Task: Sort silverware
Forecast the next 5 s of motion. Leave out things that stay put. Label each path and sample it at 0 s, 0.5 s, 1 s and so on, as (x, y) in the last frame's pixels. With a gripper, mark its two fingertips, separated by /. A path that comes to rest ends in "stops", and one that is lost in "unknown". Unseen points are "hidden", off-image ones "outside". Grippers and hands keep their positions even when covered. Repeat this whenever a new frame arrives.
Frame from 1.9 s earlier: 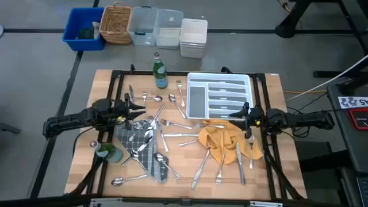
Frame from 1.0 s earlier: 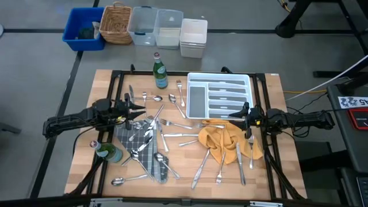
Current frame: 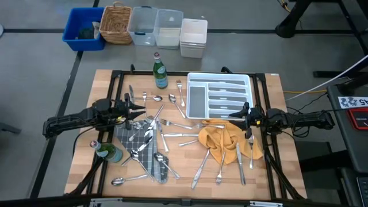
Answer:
robot's left gripper: (146, 108)/(146, 112) (146, 108)/(146, 111) (145, 106)/(145, 107) (145, 108)/(146, 110) (142, 117)/(143, 119) (141, 120)/(142, 123) (140, 121)/(144, 125) (141, 122)/(144, 127) (142, 122)/(145, 126) (147, 123)/(147, 123) (147, 123)/(147, 123)

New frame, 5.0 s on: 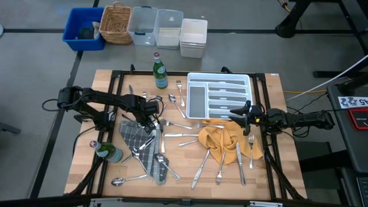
silver fork: (143, 126) (143, 126) (143, 126) (144, 126) (146, 126) (156, 122) (174, 101) (193, 88) (209, 89) (214, 92) (215, 97)
robot's left gripper: (147, 123)/(147, 123) (147, 123)/(147, 123) (146, 122)/(148, 124) (147, 122)/(148, 124) (147, 123)/(147, 123) (153, 120)/(153, 120) (182, 98)/(182, 98) (194, 86)/(194, 86) (212, 87)/(212, 87) (215, 90)/(215, 90) (217, 100)/(217, 100)
robot's right gripper: (229, 117)/(230, 112) (229, 117)/(230, 112) (229, 117)/(230, 112) (229, 117)/(230, 112) (229, 117)/(230, 112) (229, 117)/(230, 112) (229, 117)/(230, 112) (232, 109)/(233, 104) (241, 95)/(242, 92) (233, 99)/(235, 94) (217, 107)/(219, 102)

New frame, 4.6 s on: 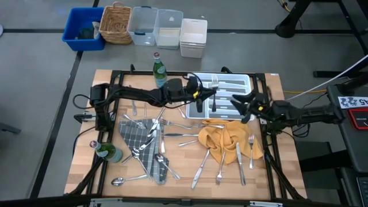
silver fork: (214, 93) (215, 97) (216, 102) (216, 101) (219, 94) (230, 88) stops
robot's left gripper: (216, 92)/(216, 92) (218, 100)/(218, 100) (218, 101)/(218, 101) (218, 100)/(218, 100) (213, 94)/(214, 98) (207, 96)/(208, 99) (203, 95)/(204, 98) (181, 97)/(182, 100) (162, 101)/(165, 104) (147, 102)/(150, 104) (146, 103)/(148, 104)
robot's right gripper: (229, 101)/(231, 96) (216, 108)/(217, 102) (212, 110)/(213, 106) (212, 106)/(212, 106) (218, 96)/(218, 96) (232, 85)/(232, 85) (233, 90)/(233, 89) (234, 91)/(234, 90) (235, 90)/(235, 89) (235, 91)/(236, 87) (235, 91)/(237, 86)

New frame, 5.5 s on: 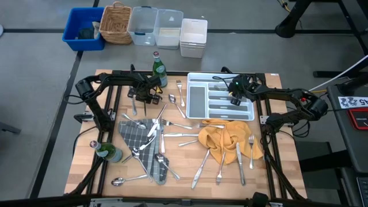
small silver fork: (145, 104) (145, 104) (144, 104) (145, 106) (154, 104) (167, 99) (178, 96) (189, 93) stops
robot's left gripper: (144, 101)/(147, 102) (144, 99)/(146, 100) (145, 102)/(145, 102) (148, 106)/(148, 106) (154, 102)/(154, 102) (171, 94)/(171, 94) (188, 85)/(188, 85) (189, 88)/(189, 88) (190, 86)/(190, 86) stops
robot's right gripper: (234, 90)/(236, 86) (234, 90)/(236, 86) (234, 91)/(236, 86) (233, 91)/(236, 87) (233, 91)/(236, 87) (221, 87)/(224, 84) (207, 90)/(209, 89) (196, 94)/(198, 91) (194, 98)/(197, 95) stops

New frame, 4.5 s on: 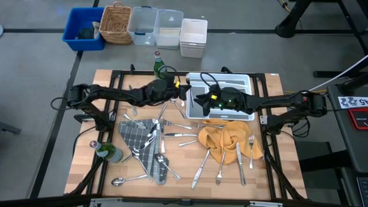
small silver fork: (190, 92) (191, 91) (191, 91) (191, 90) (190, 89) (197, 84) (215, 84) (223, 82) (227, 85) (227, 88) (227, 88)
robot's left gripper: (191, 86)/(191, 86) (191, 85)/(191, 85) (191, 85)/(191, 85) (191, 85)/(191, 85) (191, 86)/(191, 86) (190, 86)/(192, 87) (189, 88)/(191, 90) (187, 90)/(190, 91) (187, 91)/(189, 92) (181, 98)/(184, 99) (160, 109)/(163, 111)
robot's right gripper: (194, 100)/(196, 97) (194, 99)/(196, 96) (194, 99)/(196, 97) (191, 100)/(191, 100) (192, 100)/(192, 100) (199, 93)/(199, 93) (223, 91)/(223, 91) (232, 90)/(232, 90) (236, 91)/(236, 91) (235, 88)/(236, 86) (236, 89)/(237, 86)

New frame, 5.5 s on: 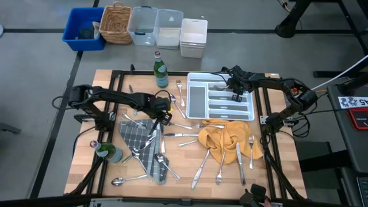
silver fork: (176, 124) (174, 125) (174, 125) (176, 127) (178, 128) (178, 124) (183, 117) (191, 110) (197, 104) (198, 101) (198, 101)
silver table knife: (181, 135) (181, 135) (181, 135) (182, 139) (183, 143) stops
robot's left gripper: (159, 116)/(162, 118) (159, 115)/(161, 117) (160, 118)/(163, 119) (161, 119)/(162, 120) (164, 119)/(164, 119) (167, 113)/(167, 113) (169, 107)/(169, 107) (177, 101)/(177, 101) (182, 95)/(182, 95) stops
robot's right gripper: (237, 89)/(238, 86) (237, 90)/(238, 87) (237, 90)/(238, 87) (237, 90)/(238, 87) (238, 88)/(239, 85) (229, 91)/(231, 88) (216, 96)/(217, 94) (203, 103)/(204, 100) (202, 109)/(202, 106) (202, 107)/(202, 104) (202, 105)/(202, 104)

